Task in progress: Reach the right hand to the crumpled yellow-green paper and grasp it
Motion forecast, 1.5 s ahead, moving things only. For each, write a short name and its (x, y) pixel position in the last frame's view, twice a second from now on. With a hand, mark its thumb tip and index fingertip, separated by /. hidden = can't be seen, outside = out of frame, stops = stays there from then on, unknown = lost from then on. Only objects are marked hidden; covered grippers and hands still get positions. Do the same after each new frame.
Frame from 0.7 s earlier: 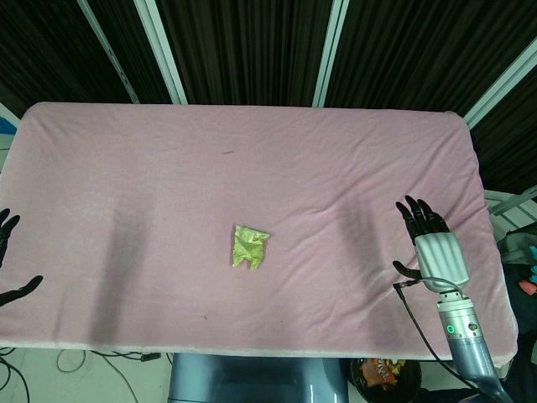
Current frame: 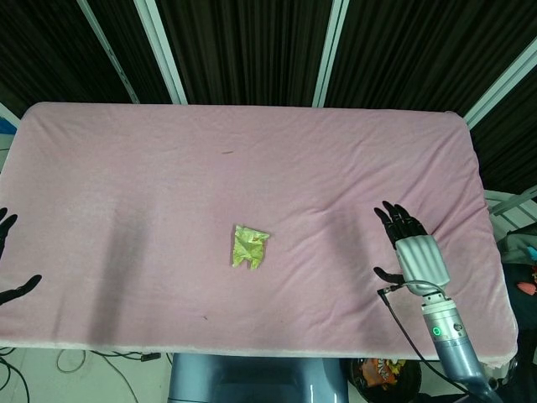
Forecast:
right robot hand: (375, 269)/(375, 209) (308, 268)/(296, 213) (259, 268)/(244, 225) (244, 261)/(235, 239)

